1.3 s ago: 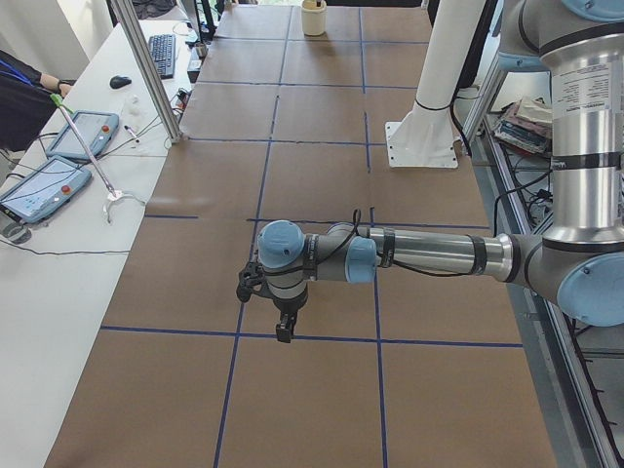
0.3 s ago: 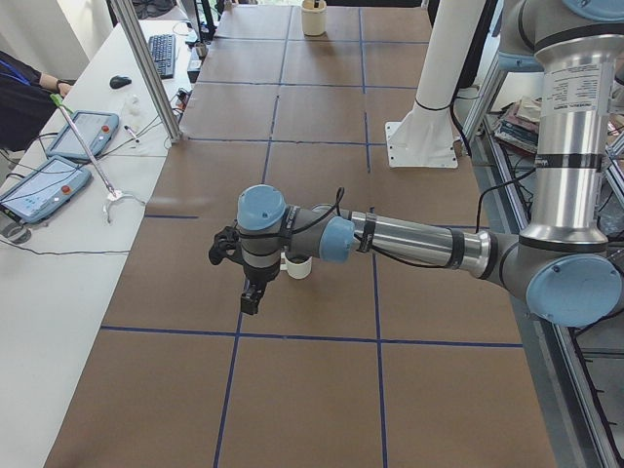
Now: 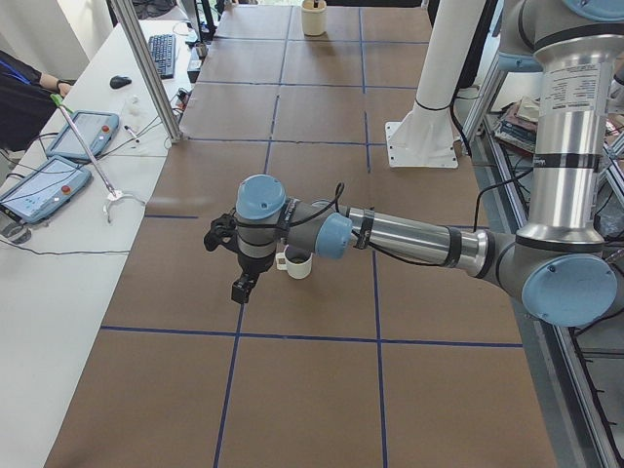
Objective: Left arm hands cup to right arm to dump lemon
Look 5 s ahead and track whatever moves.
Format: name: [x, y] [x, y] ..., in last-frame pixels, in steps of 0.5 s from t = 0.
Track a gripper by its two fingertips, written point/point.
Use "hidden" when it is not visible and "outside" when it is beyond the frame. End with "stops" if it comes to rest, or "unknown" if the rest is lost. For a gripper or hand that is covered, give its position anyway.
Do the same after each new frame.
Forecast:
white mug: [297, 264] [297, 264] [297, 264] [297, 264] [294, 257] [291, 248] [285, 226] [276, 184] [268, 144] [268, 129] [268, 115]
robot's left gripper: [245, 300]/[263, 271] [268, 293]/[280, 265] [291, 283]/[293, 260] [298, 278]/[298, 258] [301, 276]/[302, 261] [299, 264]/[299, 263] [285, 227]/[285, 225] [274, 176]/[274, 175] [276, 146]/[276, 145] [278, 126]/[277, 126] [281, 111]/[280, 110]
robot's right gripper: [316, 11]/[311, 3] [316, 11]/[311, 3] [316, 11]/[311, 3] [316, 11]/[311, 3] [316, 11]/[311, 3] [316, 11]/[311, 3] [308, 7]/outside [290, 10]/[280, 2] [280, 31]/[266, 24] [282, 65]/[266, 54] [296, 82]/[280, 70]

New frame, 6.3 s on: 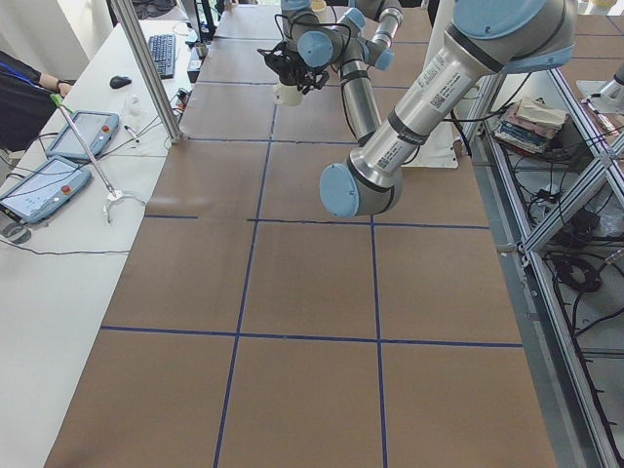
white mug: [289, 92] [290, 89] [291, 86] [292, 86] hidden hidden hidden [297, 11] hidden hidden hidden
robot's left gripper: [300, 90]/[299, 90] [305, 86]/[304, 86] [307, 87]/[301, 79] [298, 115]/[287, 94] [277, 170]/[277, 147] [262, 204]/[268, 181] [264, 215]/[267, 191] [265, 213]/[266, 189] [264, 210]/[265, 187] [260, 207]/[262, 183] [260, 206]/[262, 183]
robot's right gripper: [302, 94]/[285, 80] [302, 93]/[285, 80] [302, 95]/[287, 83] [303, 96]/[288, 84] [284, 84]/[274, 72] [267, 60]/[264, 51] [283, 32]/[281, 25] [303, 19]/[300, 15] [311, 12]/[309, 12] [311, 0]/[311, 6] outside/[306, 6]

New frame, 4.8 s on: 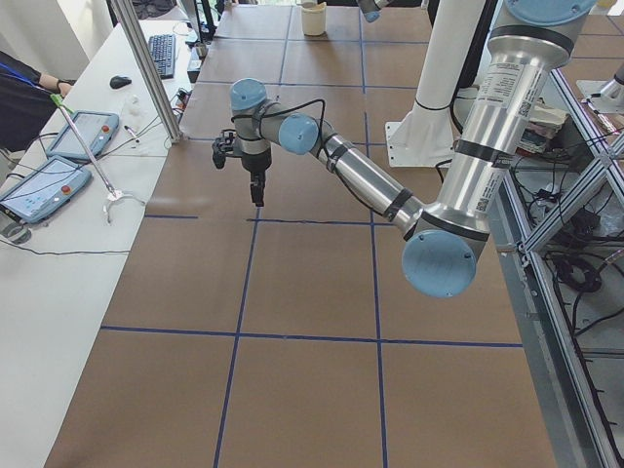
robot's right gripper: outside/[308, 6] outside/[306, 3] outside outside outside outside outside outside outside outside outside

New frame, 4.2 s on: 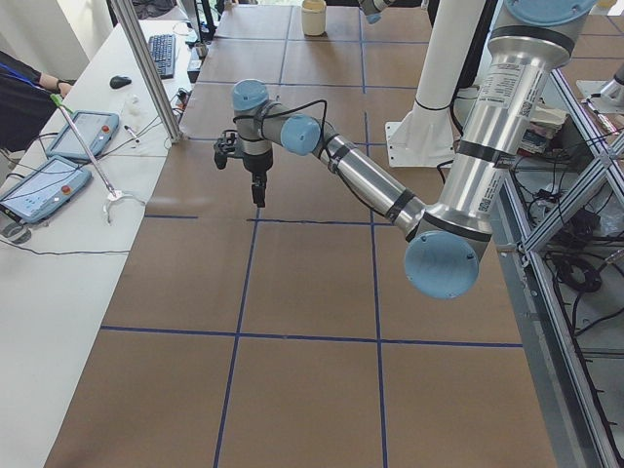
white mug: hidden hidden hidden hidden hidden hidden [253, 21] hidden [267, 101] [272, 105] [282, 111]
robot's left gripper: [261, 207]/[264, 184] [261, 207]/[264, 184] [261, 206]/[264, 183] [258, 191]/[262, 168] [257, 169]/[261, 146] [270, 162]/[275, 140] [272, 151]/[274, 129] [274, 138]/[271, 122] [274, 121]/[269, 106] [278, 110]/[273, 97] [284, 113]/[280, 101]
robot's right gripper: outside outside outside outside outside [286, 4]/outside [263, 28]/[256, 21] [254, 79]/[249, 68] [267, 107]/[262, 92] [279, 121]/[273, 106] [286, 125]/[280, 110]

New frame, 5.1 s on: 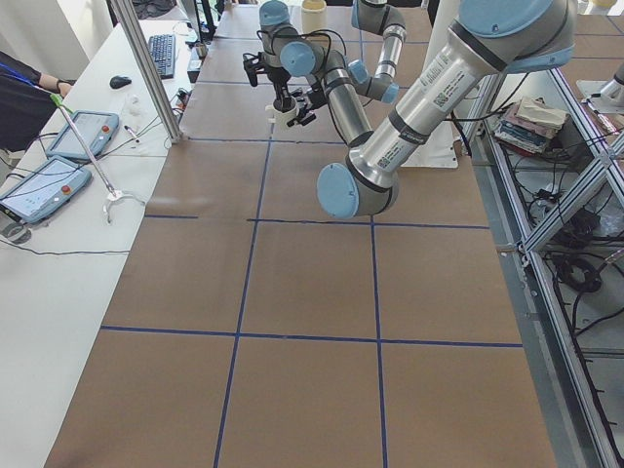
white mug: [283, 112] [284, 113] [285, 114] [286, 114] [286, 114] [285, 116] [284, 117] [276, 120] [275, 142] [274, 166] [277, 191]
robot's left gripper: [285, 113]/[280, 101] [289, 118]/[285, 108] [291, 121]/[288, 112] [291, 124]/[289, 117] [291, 122]/[289, 116] [290, 120]/[290, 119] [290, 122]/[290, 121] [280, 124]/[280, 123] [261, 138]/[261, 138] [264, 166]/[264, 165] [281, 198]/[282, 197]
robot's right gripper: [287, 125]/[280, 111] [289, 127]/[282, 112] [290, 127]/[283, 112] [290, 126]/[283, 112] [291, 126]/[284, 112] [291, 126]/[284, 112] [292, 127]/[284, 111] [294, 128]/[286, 112] [296, 129]/[288, 113] [280, 120]/[272, 105] [256, 107]/[250, 94]

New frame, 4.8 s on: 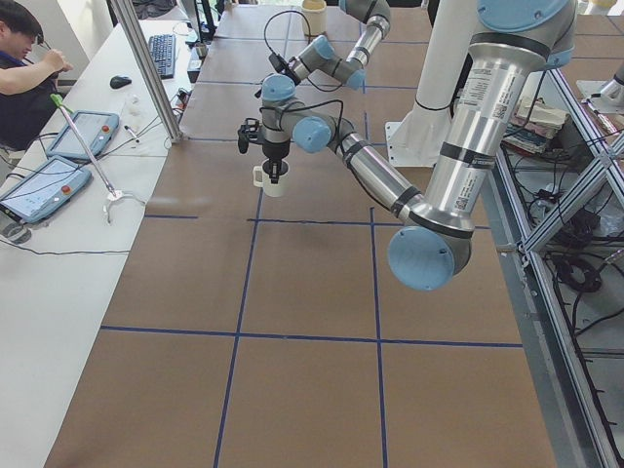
white mug: [273, 178] [282, 207] [291, 235] [295, 254] [295, 261] [294, 264] [294, 265] [294, 267] hidden hidden hidden
robot's left gripper: [274, 183]/[274, 182] [287, 218]/[288, 217] [298, 245]/[298, 244] [295, 262]/[295, 261] [294, 267]/[295, 266] [292, 268]/[292, 266] [291, 270]/[293, 255] [279, 285]/[286, 257] [279, 330]/[291, 297] [292, 345]/[301, 310] [295, 347]/[304, 312]
robot's right gripper: [264, 113]/[257, 98] [252, 98]/[247, 85] [250, 60]/[247, 52] [256, 38]/[253, 31] [264, 34]/[259, 27] [266, 33]/[262, 26] [267, 34]/[262, 26] [269, 34]/[264, 27] [271, 31]/[267, 23] [292, 15]/[287, 6] [320, 4]/outside

